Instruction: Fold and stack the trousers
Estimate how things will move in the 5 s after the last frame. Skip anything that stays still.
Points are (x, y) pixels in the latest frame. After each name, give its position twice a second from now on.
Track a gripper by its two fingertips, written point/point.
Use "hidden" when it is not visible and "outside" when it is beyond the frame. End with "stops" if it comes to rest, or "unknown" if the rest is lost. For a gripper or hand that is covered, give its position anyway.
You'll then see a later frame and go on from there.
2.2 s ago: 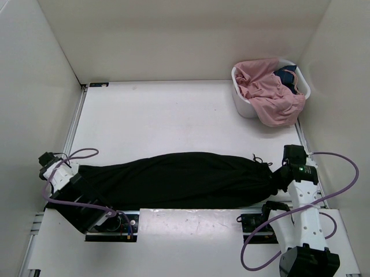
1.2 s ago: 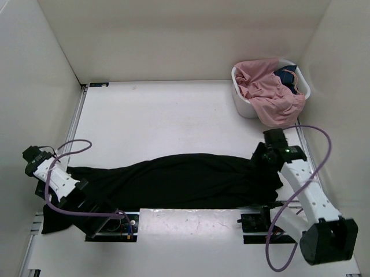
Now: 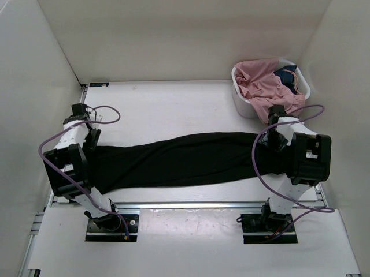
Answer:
robot's left gripper: (78, 148)/(89, 152) (71, 164)/(82, 166) (76, 167)/(76, 167) (69, 154)/(69, 154) (67, 153)/(76, 154) (70, 163)/(72, 163) (62, 159)/(74, 161) (60, 165)/(71, 167) (62, 166)/(73, 167) (80, 165)/(87, 165) (66, 151)/(77, 152)
robot's right gripper: (263, 149)/(273, 155) (270, 144)/(280, 149) (270, 150)/(281, 155) (269, 158)/(280, 164) (268, 159)/(281, 166) (268, 160)/(281, 167) (269, 164)/(281, 170) (268, 161)/(285, 171) (280, 167)/(284, 171) stops

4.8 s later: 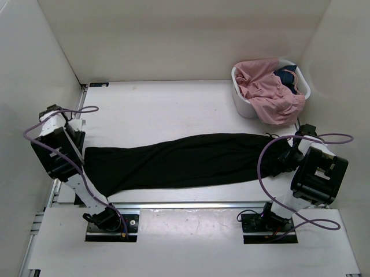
robot's left gripper: (73, 158)/(82, 158) (74, 167)/(85, 167) (84, 166)/(84, 166) (79, 153)/(79, 153) (82, 153)/(83, 153) (82, 158)/(86, 158) (82, 160)/(85, 160) (81, 160)/(85, 160) stops
robot's right gripper: (280, 167)/(284, 171) (280, 167)/(284, 171) (281, 168)/(284, 172) (281, 168)/(284, 172) (279, 165)/(289, 175) (278, 145)/(291, 156) (248, 145)/(257, 149) (248, 153)/(262, 159) (253, 162)/(253, 162) (256, 169)/(256, 169) (259, 161)/(276, 175)

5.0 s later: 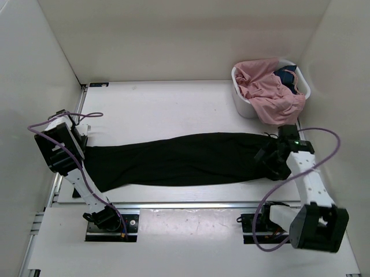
black trousers: (182, 161) (182, 161) (182, 161) (187, 160) (180, 161) (170, 161) (170, 161) (170, 161) (171, 161) (171, 161) (174, 161)
robot's left gripper: (80, 162)/(83, 162) (79, 163)/(82, 163) (78, 163)/(82, 164) (88, 159)/(92, 160) (100, 148)/(104, 148) (105, 146)/(109, 147) (104, 147)/(108, 147) (103, 147)/(107, 147) (102, 147)/(107, 147) stops
robot's right gripper: (256, 164)/(273, 176) (275, 161)/(288, 177) (285, 158)/(287, 162) (299, 156)/(299, 157) (233, 141)/(234, 141) (188, 155)/(189, 155) (158, 162)/(171, 155) (188, 152)/(195, 150) (194, 149)/(212, 148) (225, 161)/(241, 168) (229, 164)/(229, 164)

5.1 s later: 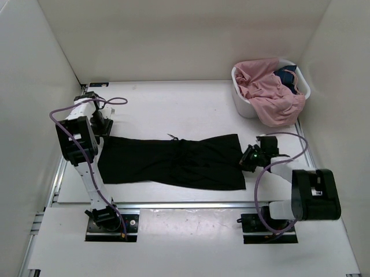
black trousers: (174, 162) (231, 153) (210, 164) (200, 166) (197, 170) (198, 171) (199, 169) (199, 164) stops
robot's left gripper: (100, 144)/(108, 145) (111, 138)/(119, 139) (119, 139)/(126, 141) (119, 140)/(126, 142) (119, 139)/(126, 142) (171, 144)/(175, 157) (176, 165)/(176, 165) (159, 132)/(161, 134) (149, 129)/(154, 132) (169, 126)/(176, 136) (169, 135)/(169, 135)
robot's right gripper: (233, 164)/(233, 164) (268, 127)/(268, 127) (196, 159)/(196, 159) (170, 163)/(180, 160) (174, 159)/(186, 153) (219, 166)/(226, 168) (225, 171)/(231, 175) (224, 173)/(230, 177) (222, 145)/(231, 150) (232, 139)/(246, 147) (236, 147)/(236, 147)

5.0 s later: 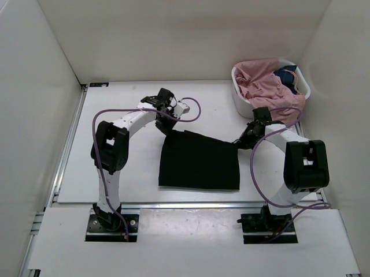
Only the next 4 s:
robot's left gripper: (169, 135)/(169, 135) (159, 135)/(164, 138) (134, 122)/(142, 125) (165, 119)/(172, 127) (169, 132)/(169, 132) (158, 133)/(159, 134) (154, 135)/(158, 137) (103, 124)/(116, 126) (80, 142)/(94, 140)
robot's right gripper: (236, 147)/(236, 147) (234, 138)/(243, 145) (243, 127)/(259, 136) (233, 170)/(247, 179) (234, 177)/(234, 177) (236, 175)/(236, 175) (235, 168)/(247, 177) (261, 138)/(280, 148) (267, 140)/(287, 150)

